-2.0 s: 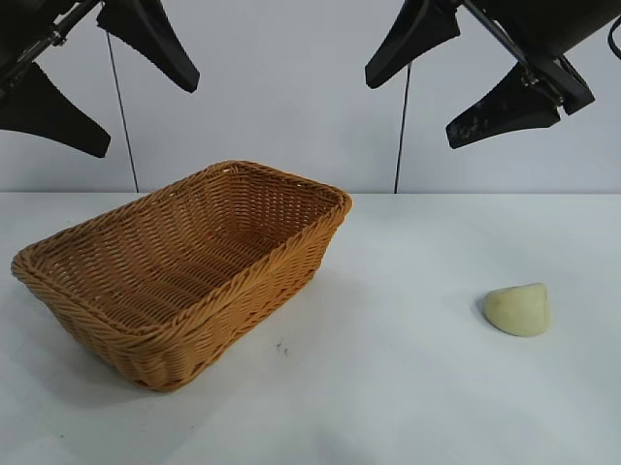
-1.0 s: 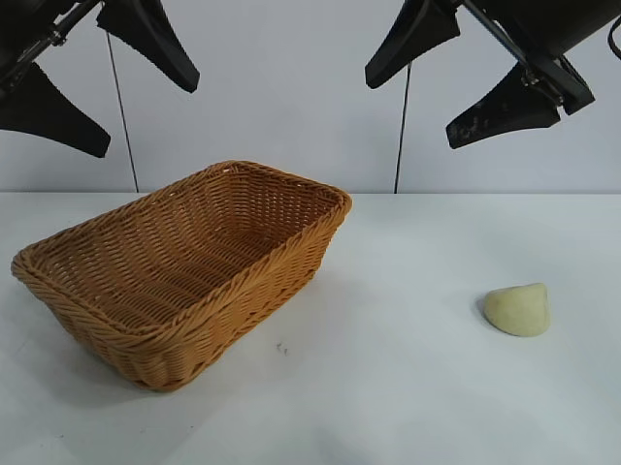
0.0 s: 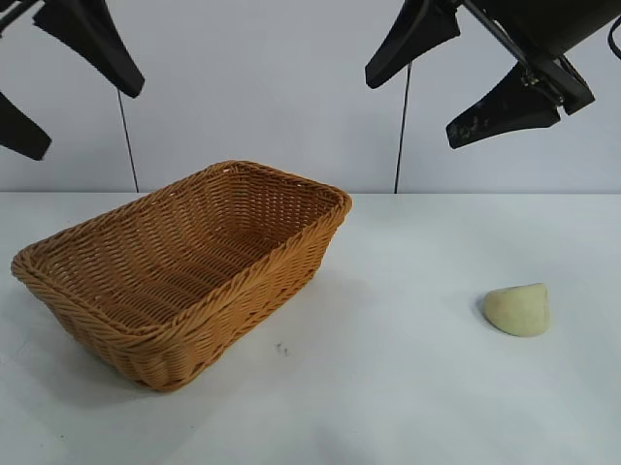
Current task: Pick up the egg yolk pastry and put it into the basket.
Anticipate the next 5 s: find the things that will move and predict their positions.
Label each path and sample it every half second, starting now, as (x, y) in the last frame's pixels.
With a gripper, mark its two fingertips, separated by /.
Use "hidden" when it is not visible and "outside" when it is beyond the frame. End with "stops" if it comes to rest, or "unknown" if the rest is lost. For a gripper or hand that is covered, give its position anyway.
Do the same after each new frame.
brown wicker basket: (182, 271) (182, 271) (182, 271) (182, 271) (182, 271) (182, 272) (200, 256) (227, 232) (244, 245) (260, 264) (275, 281)
left gripper: (137, 94)/(42, 157) (73, 58)/(7, 121) (42, 122)/(0, 190) (74, 194)/(0, 266) (112, 272)/(19, 349) (106, 319)/(60, 363) (95, 298)/(77, 313) (99, 251)/(78, 256) (115, 259)/(93, 260) (134, 274)/(111, 272) (153, 287)/(125, 285)
right gripper: (370, 84)/(451, 144) (370, 84)/(451, 144) (370, 84)/(451, 144) (369, 86)/(451, 146) (369, 88)/(450, 148) (369, 88)/(450, 148) (369, 89)/(450, 149) (369, 90)/(450, 151) (370, 92)/(451, 152) (371, 95)/(452, 154) (372, 97)/(453, 155)

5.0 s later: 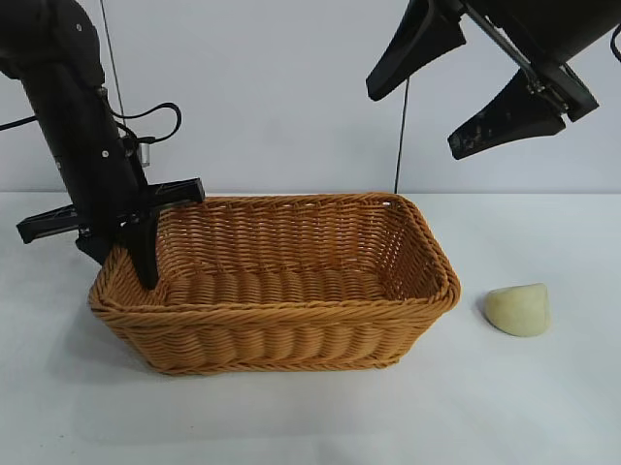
left gripper: (150, 288)/(128, 284) (180, 274)/(88, 294) (140, 174)/(44, 177) (67, 161)/(21, 164) outside outside outside outside outside outside outside
right gripper: (372, 97)/(453, 155) (372, 97)/(453, 155) (372, 96)/(453, 155) (372, 97)/(453, 155) (372, 98)/(453, 156) (372, 100)/(454, 158) (372, 101)/(454, 159) (372, 101)/(454, 159) (372, 101)/(454, 159) (410, 131)/(495, 178) (468, 175)/(554, 205)

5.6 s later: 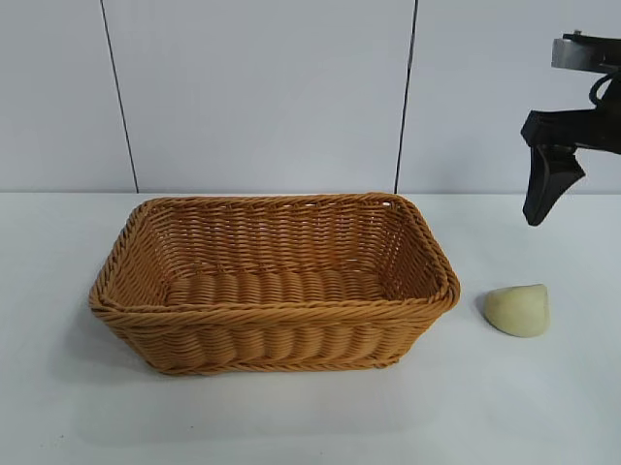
pale yellow egg yolk pastry: (517, 310) (519, 310) (525, 307) (545, 228) (536, 128) (384, 130) (299, 216) (288, 277) (286, 284) stops
right gripper: (532, 225)/(619, 236) (501, 289)/(588, 302) (511, 318)/(556, 320) (535, 243)/(563, 237) (525, 143)/(556, 136) (376, 148)/(406, 136) (293, 234)/(317, 223) (269, 268)/(319, 255) (274, 208)/(363, 193) (356, 166)/(439, 152) (458, 164)/(525, 157)

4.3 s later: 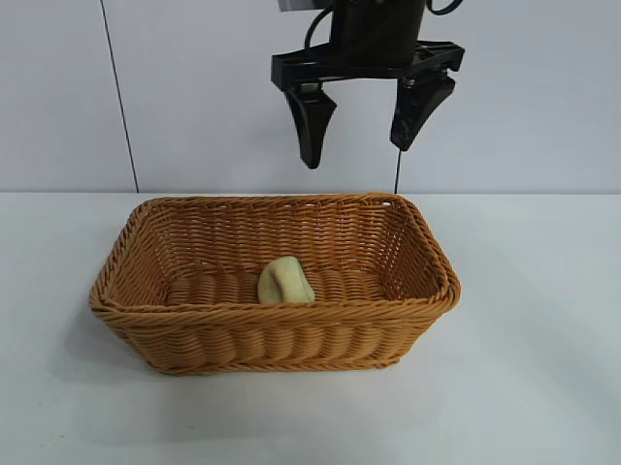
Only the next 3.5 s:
right gripper: (311, 168)/(402, 150) (413, 165)/(487, 155) (515, 162)/(573, 160) (572, 161)/(619, 163) outside outside outside outside

